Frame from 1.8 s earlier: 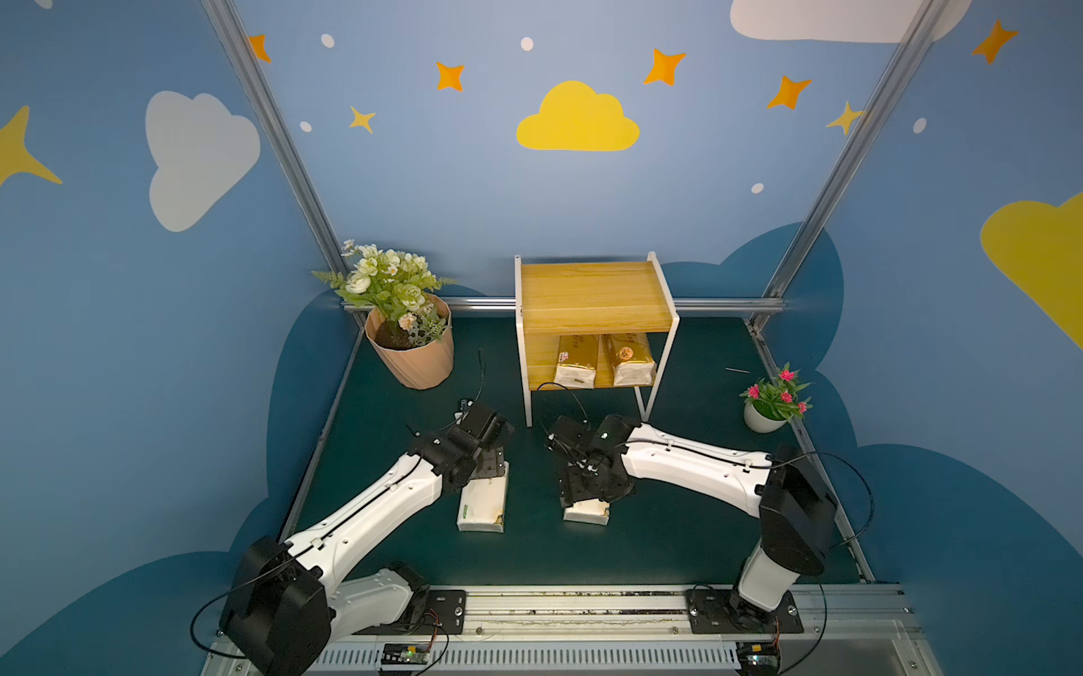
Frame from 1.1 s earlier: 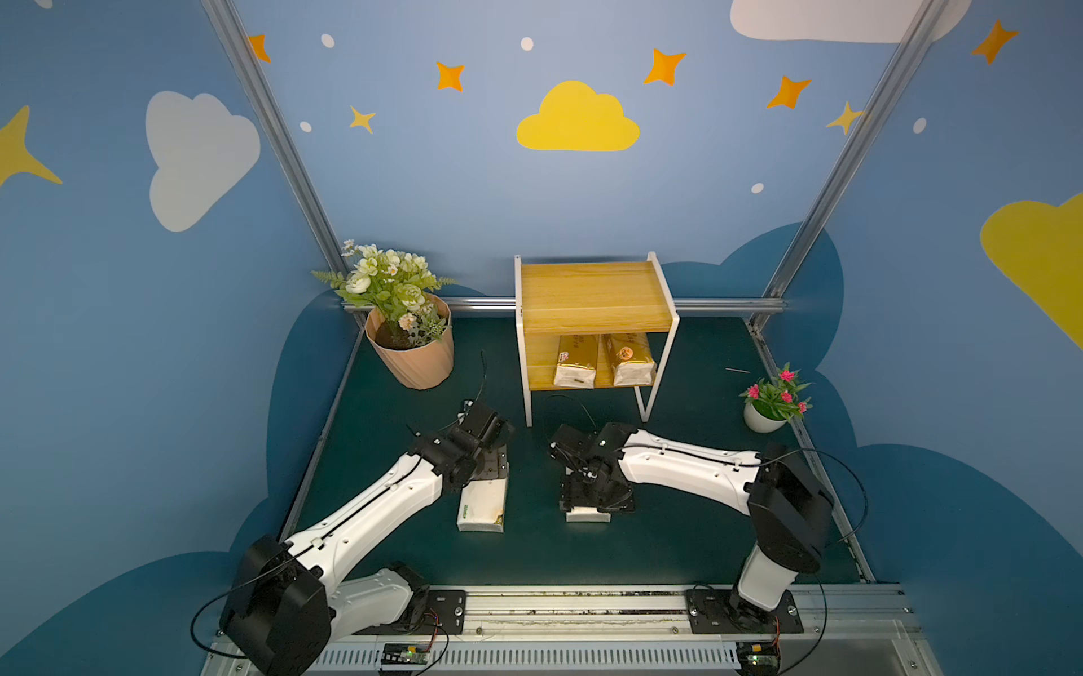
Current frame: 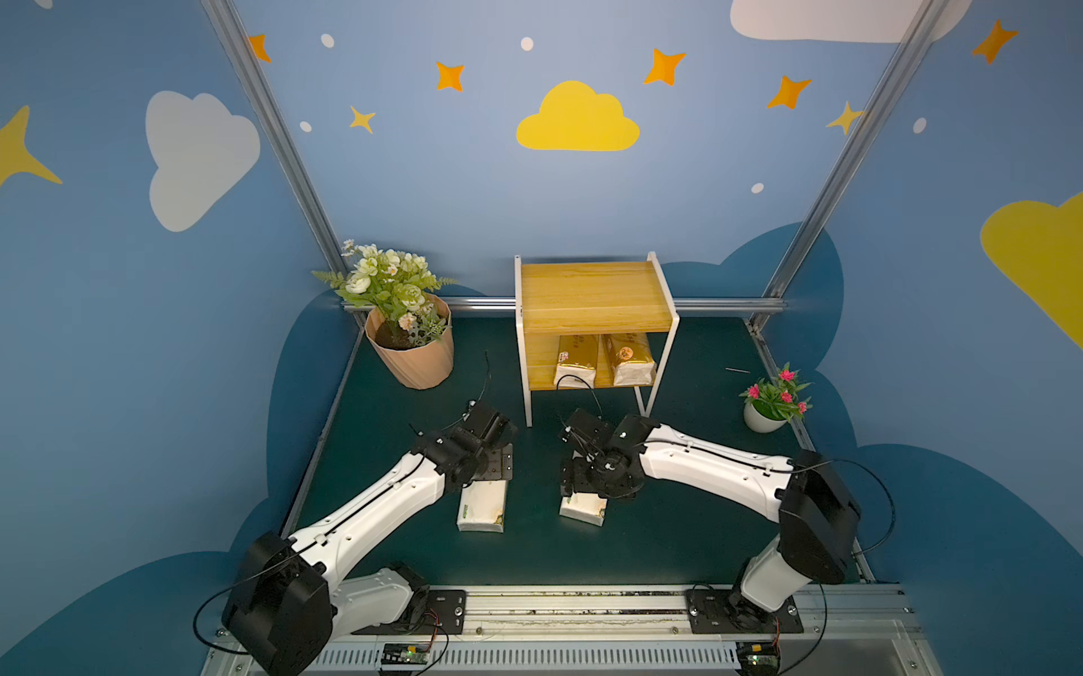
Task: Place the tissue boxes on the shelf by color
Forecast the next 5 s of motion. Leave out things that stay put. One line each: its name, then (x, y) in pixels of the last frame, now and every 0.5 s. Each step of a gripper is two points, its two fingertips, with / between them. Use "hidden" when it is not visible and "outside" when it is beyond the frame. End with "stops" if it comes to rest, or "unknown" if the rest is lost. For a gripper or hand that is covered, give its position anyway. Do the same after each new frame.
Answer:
white and green tissue pack: (587, 492) (587, 492) (591, 490) (607, 488) (610, 484) stops
robot's right gripper: (566, 490)/(609, 491) (543, 482)/(576, 476) (564, 495)/(564, 495) (585, 494)/(585, 494) (597, 475)/(597, 475) (597, 470)/(634, 466) (612, 486)/(651, 477) (605, 490)/(642, 480) stops

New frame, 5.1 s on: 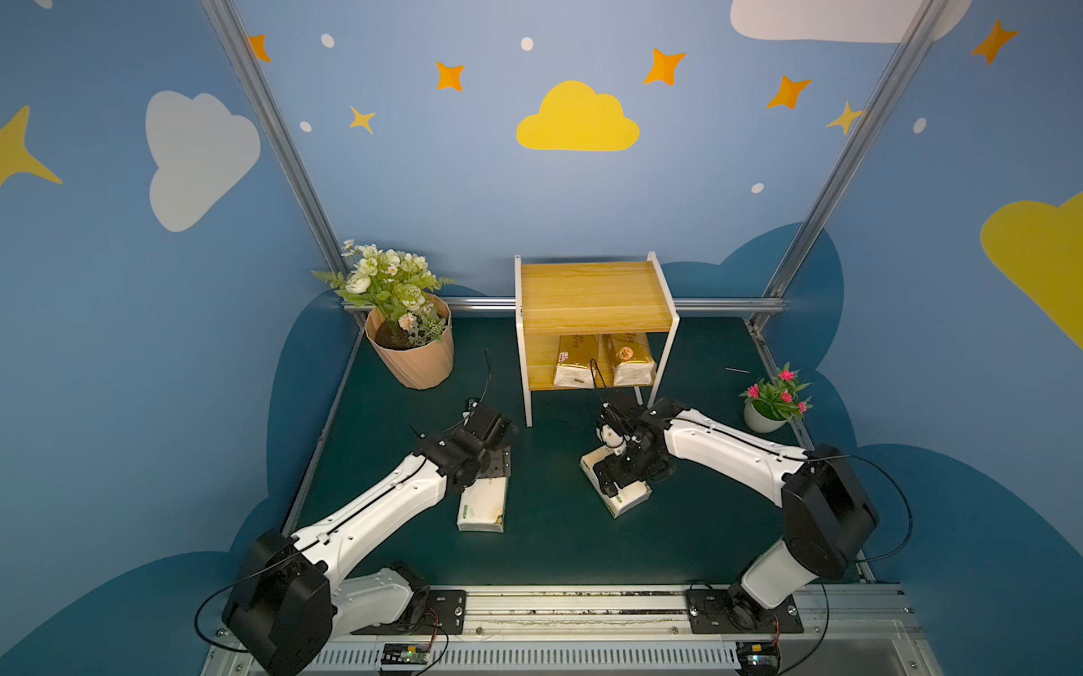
white and green tissue pack: (614, 478) (614, 478) (614, 480) (605, 463) (589, 434) (598, 363) (612, 289) (636, 277) (632, 280) (620, 286) (617, 287)
robot's right gripper: (604, 490)/(638, 472) (608, 495)/(642, 475) (606, 504)/(640, 485) (616, 495)/(629, 489) (594, 481)/(609, 470) (600, 385)/(617, 374) (609, 312)/(628, 303) (627, 304)/(647, 298) (619, 307)/(657, 297) (618, 302)/(659, 292) (615, 290)/(656, 280)

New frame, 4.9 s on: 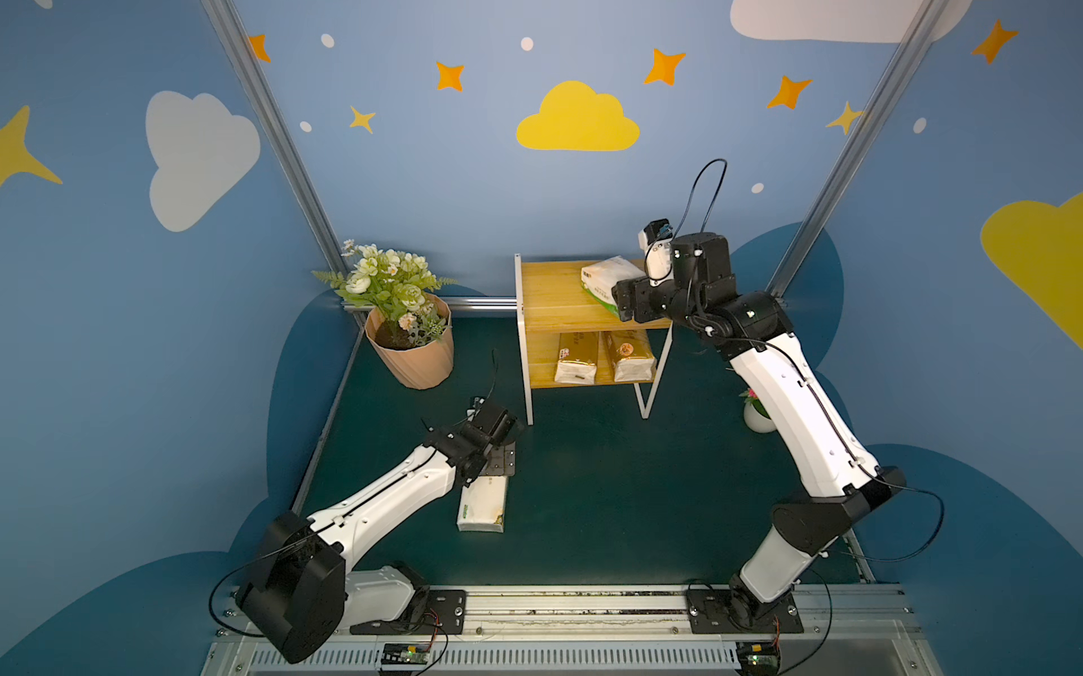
robot's left gripper: (458, 455)/(502, 455) (456, 455)/(500, 455) (456, 455)/(500, 455) (455, 455)/(499, 454) (454, 460)/(498, 459) (466, 493)/(511, 493) (456, 506)/(502, 501) (461, 507)/(506, 502) (459, 510)/(504, 506) (461, 519)/(506, 517) (467, 522)/(504, 520)
robot's right gripper: (614, 290)/(655, 280) (611, 303)/(650, 294) (604, 293)/(648, 288) (604, 309)/(649, 299) (625, 349)/(671, 339) (624, 377)/(668, 365) (621, 382)/(664, 367) stops

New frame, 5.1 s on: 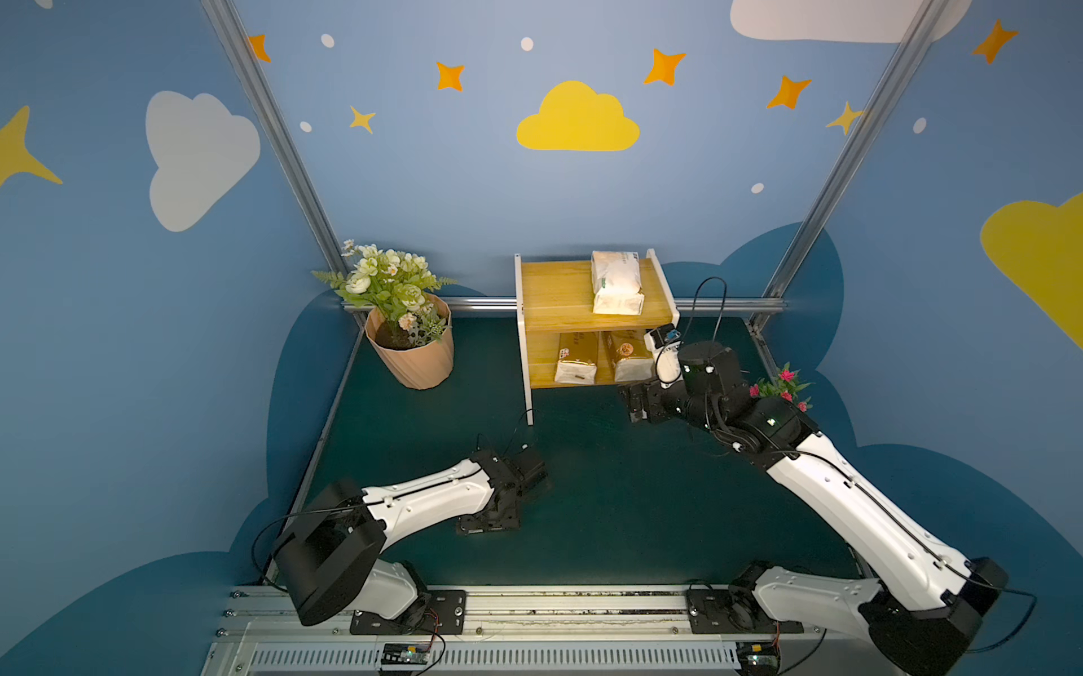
white and green tissue pack: (487, 497) (487, 490) (484, 433) (516, 364) (549, 312) (559, 294) (567, 279) stops
robot's left gripper: (469, 522)/(502, 520) (472, 514)/(492, 513) (477, 460)/(500, 457) (516, 385)/(540, 387) (532, 316)/(556, 319) (543, 315)/(565, 318) (539, 308)/(582, 310) (540, 309)/(589, 309) (544, 314)/(595, 319) (488, 353)/(540, 356) (417, 388)/(467, 377)
robot's right gripper: (621, 388)/(663, 373) (619, 387)/(660, 373) (619, 383)/(659, 368) (629, 379)/(672, 365) (650, 387)/(695, 377) (653, 389)/(699, 380) (659, 398)/(707, 389) (662, 401)/(710, 392) (662, 401)/(711, 392) (676, 396)/(727, 395) (701, 417)/(751, 425)

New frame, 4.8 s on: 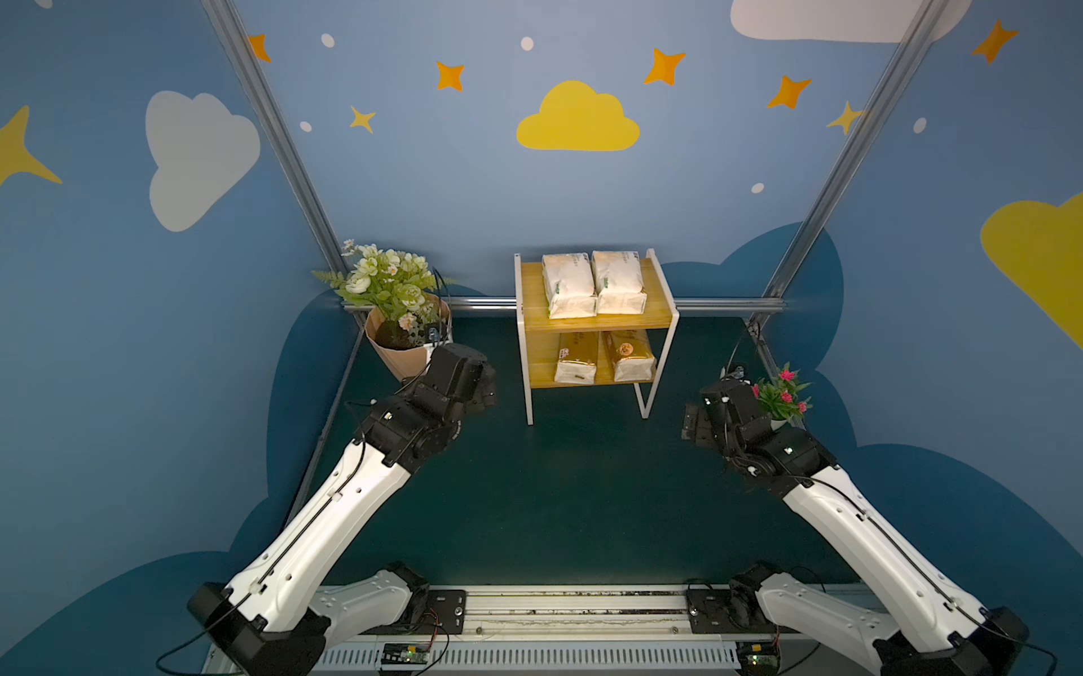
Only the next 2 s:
robot's left gripper: (428, 380)/(479, 372) (399, 425)/(443, 415) (396, 429)/(437, 420) (403, 411)/(443, 405) (411, 415)/(451, 412)
robot's right gripper: (695, 412)/(745, 418) (720, 429)/(767, 440) (706, 427)/(748, 431) (701, 412)/(743, 416) (693, 406)/(733, 409)

